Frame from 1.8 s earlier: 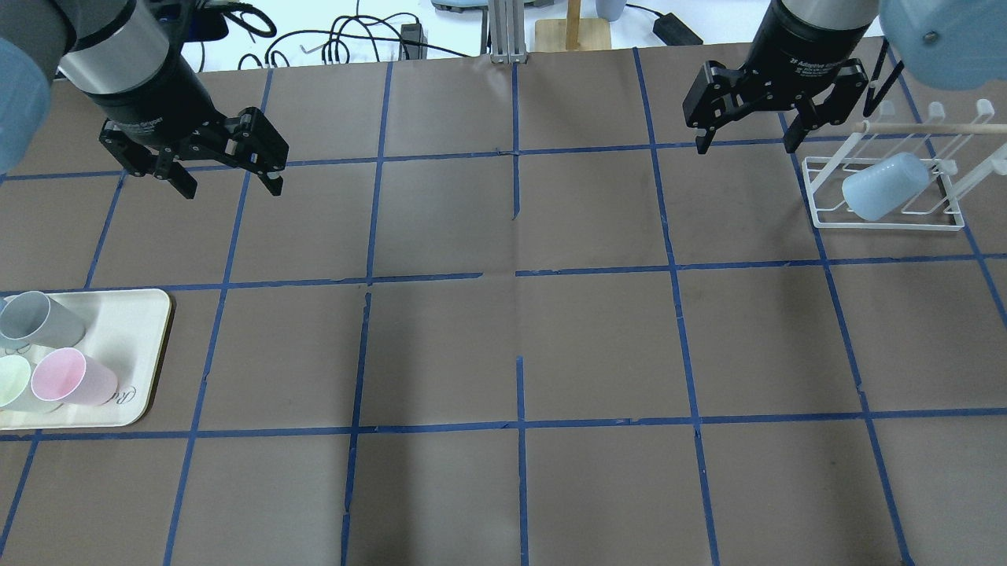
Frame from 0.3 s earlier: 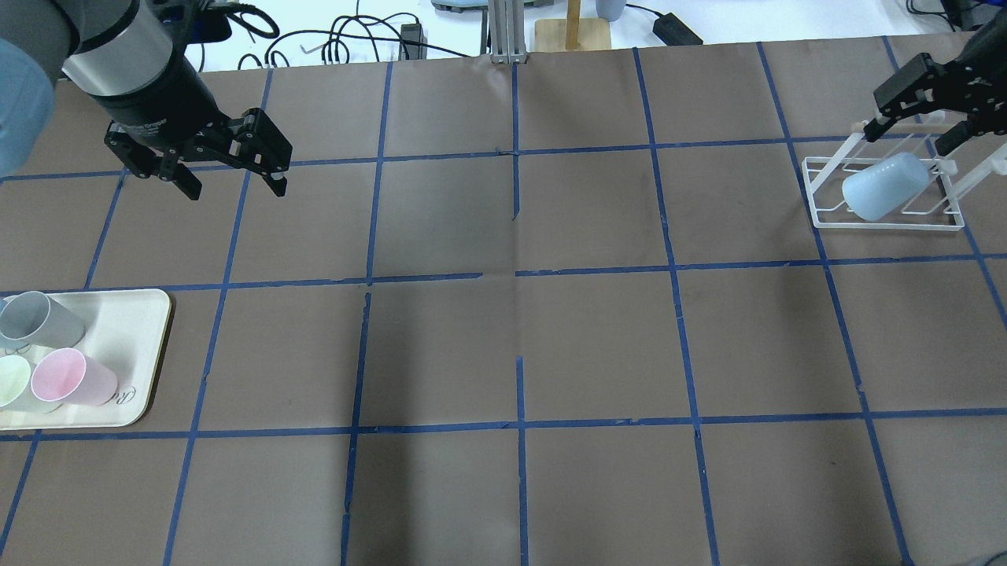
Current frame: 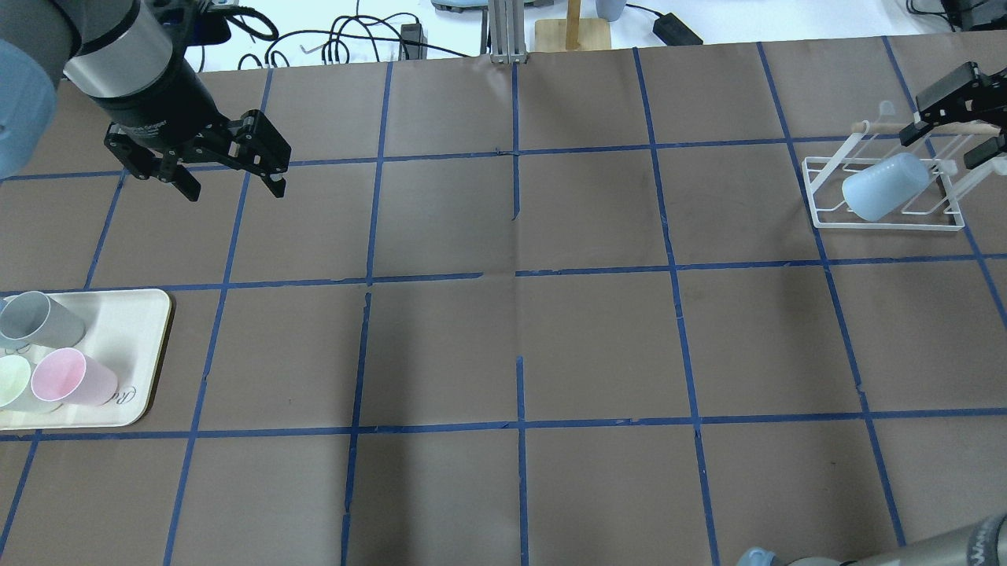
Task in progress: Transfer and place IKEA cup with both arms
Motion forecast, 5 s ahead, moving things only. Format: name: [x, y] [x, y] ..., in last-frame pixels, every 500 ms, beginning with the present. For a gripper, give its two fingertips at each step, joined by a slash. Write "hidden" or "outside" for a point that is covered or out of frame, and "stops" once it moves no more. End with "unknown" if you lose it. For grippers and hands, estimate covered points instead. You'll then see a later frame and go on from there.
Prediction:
robot's left gripper: [201, 195]/[278, 191] [205, 191]/[278, 180] [339, 180]/[385, 139] [402, 154]/[426, 89] [419, 155]/[424, 80] [431, 153]/[422, 72] [445, 148]/[437, 71] stops
robot's right gripper: [903, 141]/[963, 162] [905, 157]/[956, 186] [908, 163]/[954, 196] [896, 159]/[934, 197] [888, 162]/[925, 199] [883, 162]/[920, 198] [876, 161]/[915, 194] [872, 166]/[915, 195] [871, 164]/[912, 192] stops

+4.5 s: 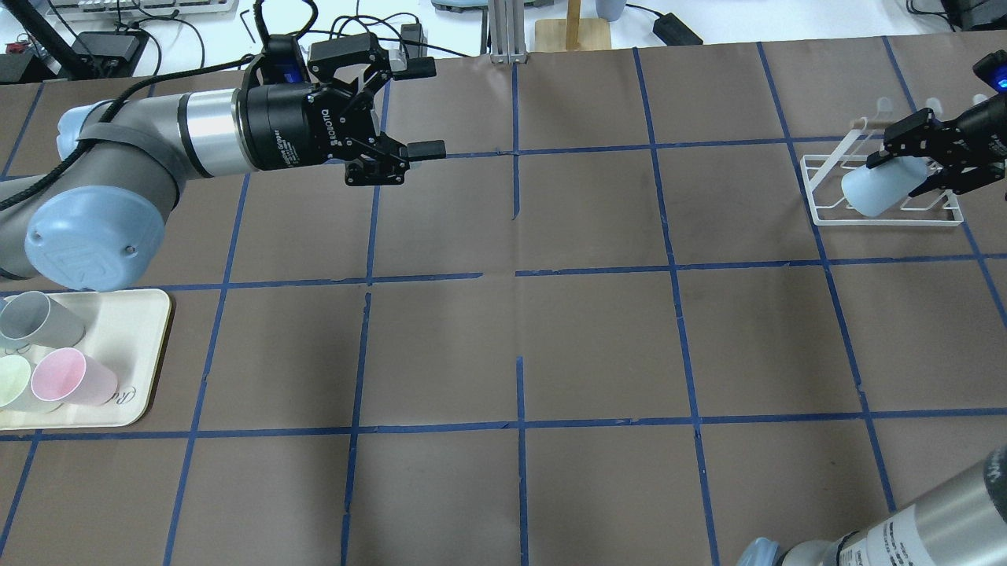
light blue cup: [884, 184] [896, 178] [908, 172] [925, 163] [947, 139] [825, 97] [705, 73] [603, 59] [513, 47] [494, 52] [488, 78]
robot's left gripper: [446, 145]/[438, 71] [444, 143]/[436, 68] [443, 140]/[434, 65] [444, 134]/[432, 57] [444, 131]/[431, 54] [441, 126]/[429, 47] [419, 101]/[395, 14] [412, 76]/outside [408, 82]/outside [406, 57]/outside [416, 28]/outside
robot's right gripper: [870, 162]/[911, 190] [873, 170]/[904, 190] [885, 164]/[918, 184] [912, 146]/[950, 166] [940, 122]/[982, 143] [829, 77]/[870, 98] [649, 37]/[681, 62] [536, 55]/[560, 70] [513, 26]/[530, 55] [490, 27]/[509, 64] [487, 62]/[506, 97]

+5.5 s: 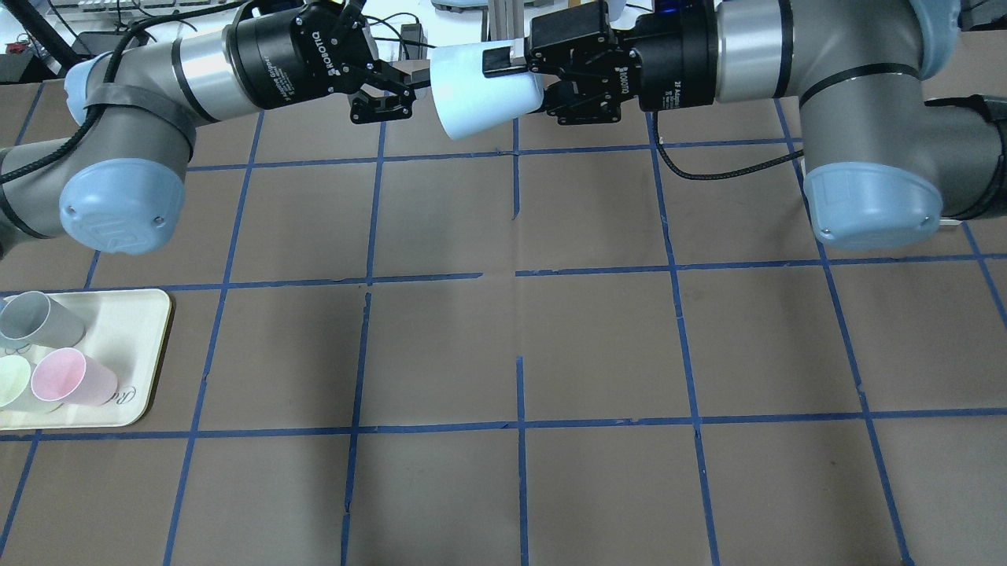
light blue cup: [485, 88] [484, 82] [483, 75] [483, 73] [483, 76] [483, 76] [482, 74] [481, 78] [478, 85] [463, 77] [448, 68]
robot's left gripper: [452, 67]/outside [449, 76]/outside [458, 83]/outside [484, 87]/outside [498, 69]/[492, 12] [499, 59]/[495, 22] [496, 57]/[491, 20] [495, 57]/[490, 19] [495, 57]/[491, 21] [493, 53]/[489, 25] [460, 31]/[459, 27]
robot's right gripper: [484, 65]/[504, 102] [484, 62]/[503, 97] [483, 53]/[503, 89] [483, 50]/[503, 86] [483, 54]/[503, 89] [483, 51]/[503, 88] [482, 44]/[503, 82] [482, 49]/[503, 87] [487, 56]/[515, 110] [507, 27]/[532, 85] [562, 8]/[587, 66]

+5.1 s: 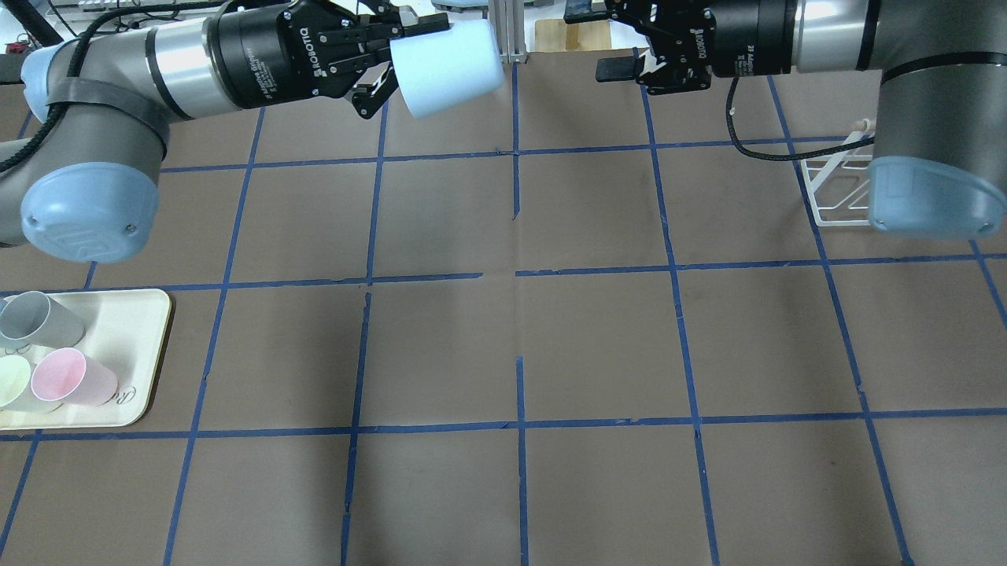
light blue cup: [447, 68] [375, 97] [297, 144] [198, 221] [91, 266] [65, 285] [69, 295] [72, 306] [86, 317] stops
robot's left gripper: [451, 29]/[450, 25] [369, 38]/[368, 34] [320, 116]/[321, 113] [228, 210]/[231, 209] [112, 266]/[115, 266] [91, 281]/[94, 281] [92, 291]/[95, 292] [94, 305]/[96, 305] [102, 313]/[110, 313] [80, 300]/[121, 303] [60, 237]/[122, 232]
robot's right gripper: [566, 12]/[594, 69] [616, 42]/[666, 87] [674, 104]/[755, 122] [695, 131]/[780, 141] [702, 120]/[787, 131] [687, 111]/[771, 122] [683, 118]/[766, 129] [685, 132]/[768, 141] stops

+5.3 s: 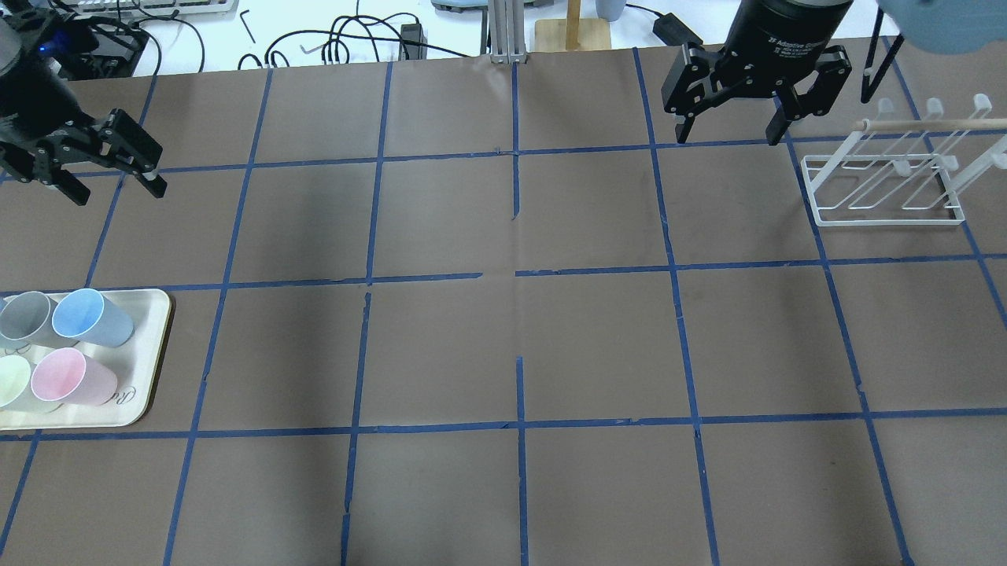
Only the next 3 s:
robot's left gripper: [90, 199]/[162, 192] [184, 201]/[258, 194] [220, 221]/[296, 218] [215, 222]/[292, 221] [214, 227]/[290, 226] stops

